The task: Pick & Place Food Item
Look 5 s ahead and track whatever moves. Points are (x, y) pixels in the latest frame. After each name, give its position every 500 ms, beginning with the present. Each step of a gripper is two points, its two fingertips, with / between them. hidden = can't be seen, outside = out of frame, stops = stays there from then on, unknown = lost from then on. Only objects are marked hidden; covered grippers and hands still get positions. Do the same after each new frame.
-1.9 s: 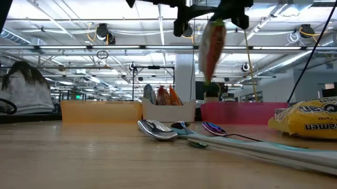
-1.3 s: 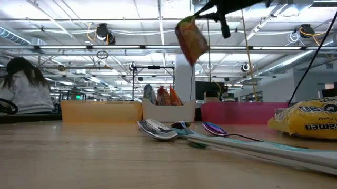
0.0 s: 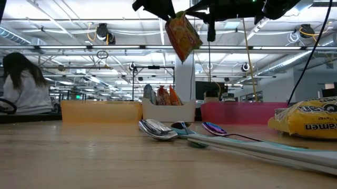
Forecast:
green and pink noodle packet: (183, 37) (184, 35) (185, 31) (188, 25) (190, 23) (189, 25) (189, 26) (188, 26) (189, 27) stops
robot's left gripper: (169, 20)/(175, 17) (171, 21)/(173, 20) (175, 17)/(175, 17) (176, 4)/(176, 4) outside (177, 4)/(177, 4) (176, 4)/(176, 4) (177, 4)/(177, 4) (176, 7)/(177, 3) outside (181, 7)/outside
robot's right gripper: (185, 13)/(185, 13) (185, 10)/(185, 10) (186, 2)/(186, 3) outside outside outside/(187, 0) outside/(188, 8) (189, 4)/(189, 6) (189, 5)/(189, 5) stops

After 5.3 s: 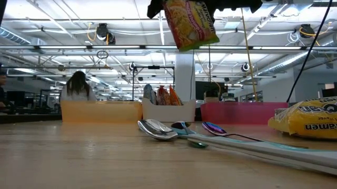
green and pink noodle packet: (190, 23) (188, 19) (190, 13) (186, 12) (184, 12) (180, 23) (189, 46) (190, 66) (184, 76) (183, 84) (185, 92)
robot's left gripper: (181, 11)/outside (183, 8)/outside outside outside outside (177, 10)/(177, 10) (191, 38)/(191, 38) (193, 55)/(193, 55) (186, 63)/(186, 63) (182, 71)/(182, 71) (183, 78)/(183, 78)
robot's right gripper: outside outside outside outside outside outside/(195, 2) (229, 2)/(230, 8) (237, 16)/(238, 21) (239, 19)/(241, 24) stops

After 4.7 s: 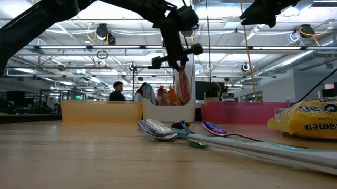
green and pink noodle packet: (183, 87) (186, 95) (185, 100) (186, 102) (186, 102) (189, 102) stops
robot's left gripper: (182, 73)/(182, 73) (183, 82)/(183, 82) (183, 87)/(183, 87) (186, 93)/(186, 93) (185, 95)/(186, 94) (189, 94)/(198, 88) (177, 78)/(187, 72) (172, 16)/(179, 3) outside (153, 7)/outside (141, 32)/(136, 8)
robot's right gripper: (239, 18)/(240, 23) (239, 19)/(240, 24) (237, 21)/(239, 26) (235, 24)/(237, 29) (235, 24)/(237, 29) (235, 24)/(237, 29) (235, 23)/(237, 29) (235, 22)/(236, 27) (233, 19)/(235, 26) (221, 23)/(221, 34) outside/(214, 9)

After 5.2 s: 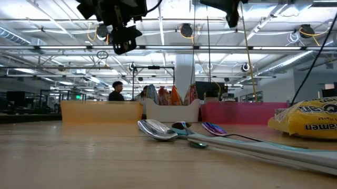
robot's left gripper: (138, 36)/(134, 10) (141, 52)/(139, 31) (143, 54)/(142, 35) (144, 56)/(144, 40) (144, 57)/(144, 40) (144, 56)/(144, 40) (144, 56)/(144, 40) (144, 56)/(144, 40) (143, 57)/(144, 40) (143, 57)/(144, 40) (140, 56)/(140, 38)
robot's right gripper: outside/(200, 1) outside/(205, 5) (277, 23)/(273, 28) (336, 37)/(325, 39) outside outside outside/(334, 120) (304, 119)/(304, 117) (300, 105)/(298, 104) (325, 108)/(320, 107) (325, 92)/(332, 94)

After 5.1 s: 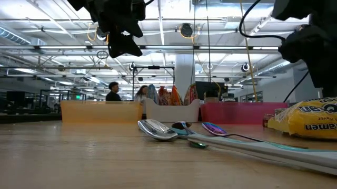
orange noodle packet: (285, 121) (285, 121) (285, 121) (285, 121) (285, 121) (285, 121) (285, 121) (285, 121) (275, 121) (275, 120) (273, 118)
robot's left gripper: (140, 56)/(140, 38) (141, 57)/(140, 39) (141, 57)/(141, 40) (147, 49)/(147, 30) (146, 48)/(146, 28) (146, 49)/(146, 28) (147, 50)/(148, 31) (153, 50)/(157, 31) (154, 49)/(158, 30) (154, 49)/(158, 30) (158, 44)/(162, 24)
robot's right gripper: (322, 88)/(332, 91) (302, 80)/(315, 85) (283, 74)/(297, 82) (252, 51)/(261, 63) (291, 89)/(301, 93) (258, 81)/(263, 86) (272, 86)/(273, 95) (290, 119)/(285, 117) (278, 122)/(275, 122) (279, 126)/(278, 127) (273, 118)/(273, 119)

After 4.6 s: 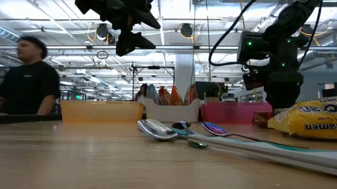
orange noodle packet: (276, 120) (272, 117) (265, 108) (236, 72) (219, 53) (215, 49) (214, 48) (214, 48) (214, 49) (196, 27) (188, 12)
robot's left gripper: (154, 49)/(158, 30) (158, 44)/(162, 24) (158, 43)/(162, 22) (162, 45)/(166, 26) (182, 39)/(186, 22) (197, 40)/(201, 23) (194, 43)/(197, 35) (196, 37)/(196, 37) (196, 36)/(196, 36) (181, 20)/(181, 20) (174, 1)/(174, 1)
robot's right gripper: (279, 125)/(278, 126) (273, 117)/(272, 118) (266, 110)/(266, 110) (233, 74)/(233, 75) (214, 51)/(215, 53) (211, 49)/(211, 51) (210, 48)/(210, 50) (210, 48)/(210, 50) (210, 42)/(210, 50) (214, 24)/(215, 37) (210, 8)/(209, 24)

